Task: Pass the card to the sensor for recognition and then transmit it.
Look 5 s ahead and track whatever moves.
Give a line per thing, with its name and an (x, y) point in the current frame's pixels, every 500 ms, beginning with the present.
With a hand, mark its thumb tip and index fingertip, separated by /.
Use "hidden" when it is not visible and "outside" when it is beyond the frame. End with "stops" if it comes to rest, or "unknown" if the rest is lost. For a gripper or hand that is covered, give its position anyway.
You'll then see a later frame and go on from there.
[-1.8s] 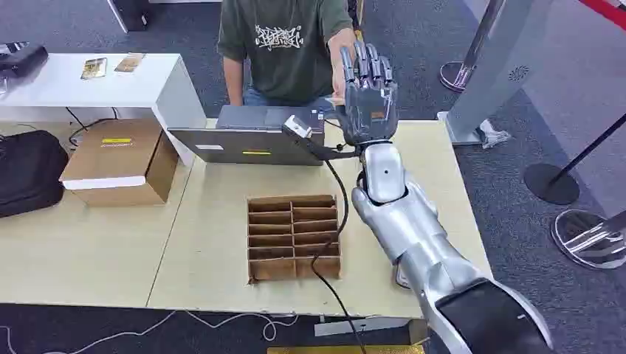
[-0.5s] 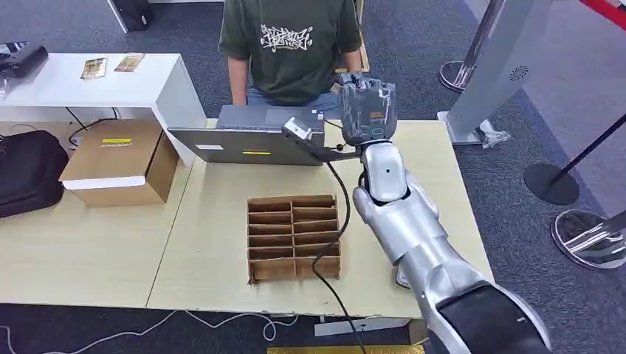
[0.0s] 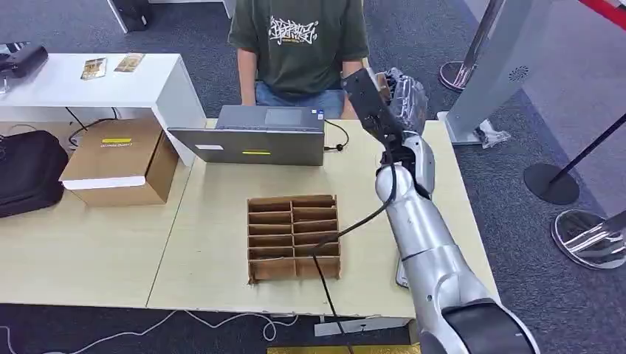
gold printed card: (382, 86) (383, 90) (401, 101) (420, 137) (434, 173) (442, 205) (445, 225) (437, 242) (426, 255) (415, 261) (407, 261)
robot hand: (382, 92)/(386, 75) (388, 94)/(396, 84) (407, 103)/(416, 97) (426, 139)/(435, 133) (441, 176)/(449, 170) (448, 208)/(457, 201) (451, 228)/(460, 221) (443, 245)/(451, 239) (432, 258)/(440, 251) (421, 263)/(429, 255) (413, 263)/(420, 253)

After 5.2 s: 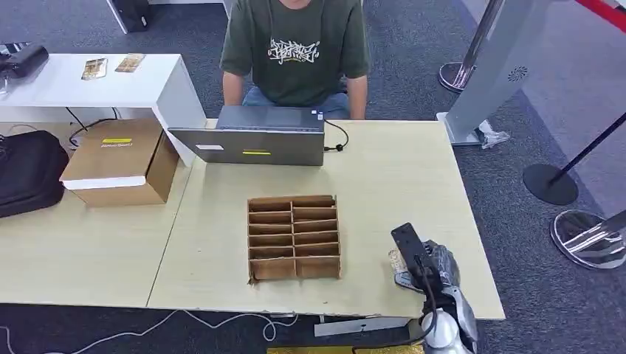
gold printed card: (404, 260) (405, 248) (424, 222) (428, 207) (424, 179) (383, 137) (340, 82) (331, 49) (336, 49) (335, 53) (254, 51)
robot hand: (410, 262)/(418, 252) (411, 251)/(418, 242) (429, 224)/(438, 214) (431, 210)/(434, 203) (425, 184)/(429, 176) (383, 141)/(386, 133) (342, 87)/(340, 76) (328, 55)/(326, 41) (334, 54)/(332, 39) (337, 57)/(335, 43) (340, 69)/(335, 27)
human hand on the right: outside outside outside (349, 90)/(348, 98) (386, 93)/(378, 97) (391, 97)/(379, 99) (366, 72)/(350, 79) (344, 43)/(333, 47) (346, 44)/(335, 47) (346, 46)/(335, 49) (260, 36)/(259, 41)

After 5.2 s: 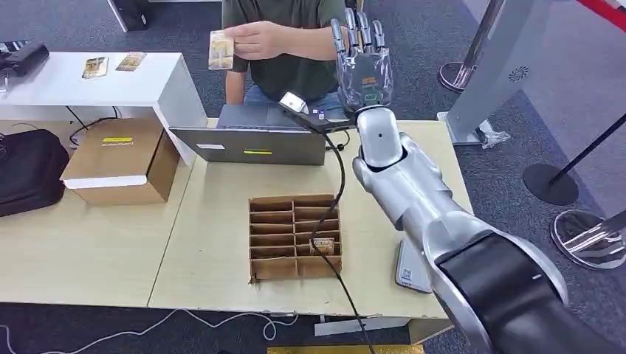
gold printed card: (221, 50) (172, 57) (164, 65) stops
robot hand: (341, 73)/(335, 21) (352, 108)/(354, 59) (362, 166)/(373, 111) (393, 198)/(415, 146) (420, 225)/(449, 173) (419, 260)/(436, 203) (404, 286)/(413, 226) (386, 306)/(393, 244) (377, 303)/(384, 241) (354, 279)/(361, 218) (341, 276)/(344, 217)
human hand on the right: (225, 32)/(229, 38) (173, 39)/(176, 43) (194, 43)/(179, 34) (267, 83)/(266, 89) outside outside outside outside outside outside outside

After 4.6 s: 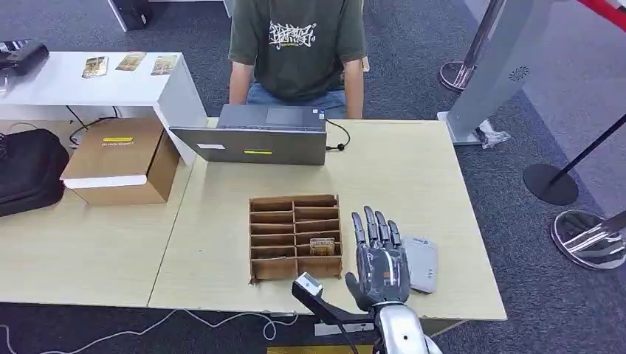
robot hand: (349, 274)/(355, 213) (339, 277)/(341, 218) (331, 281)/(332, 224) (326, 281)/(324, 225) (322, 279)/(320, 224) (324, 269)/(321, 232) (328, 262)/(326, 236) (328, 274)/(330, 219) (330, 278)/(331, 224) (331, 283)/(332, 228) (334, 284)/(335, 227)

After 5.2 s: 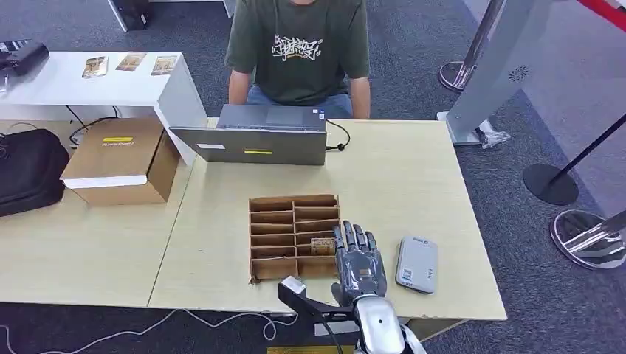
robot hand: (335, 284)/(336, 228) (335, 284)/(336, 227) (328, 273)/(331, 214) (326, 277)/(326, 221) (325, 274)/(323, 229) (327, 261)/(325, 237) (328, 255)/(326, 238) (325, 265)/(325, 225) (322, 274)/(322, 220) (322, 276)/(321, 222) (324, 263)/(322, 240)

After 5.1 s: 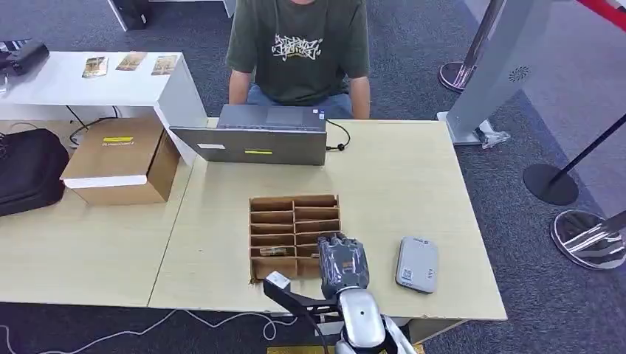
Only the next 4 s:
gold printed card: (324, 255) (325, 258) (328, 256) (328, 249) (366, 228) (414, 203) (401, 162) (373, 117) (350, 81)
robot hand: (325, 259)/(323, 246) (326, 262)/(325, 250) (327, 259)/(326, 247) (325, 252)/(327, 239) (367, 232)/(371, 222) (419, 208)/(426, 203) (404, 166)/(412, 160) (373, 120)/(380, 111) (347, 83)/(354, 72)
human hand on the right: outside outside outside outside outside (358, 88)/(355, 97) (357, 82)/(351, 91) (357, 74)/(345, 83) (356, 68)/(340, 76)

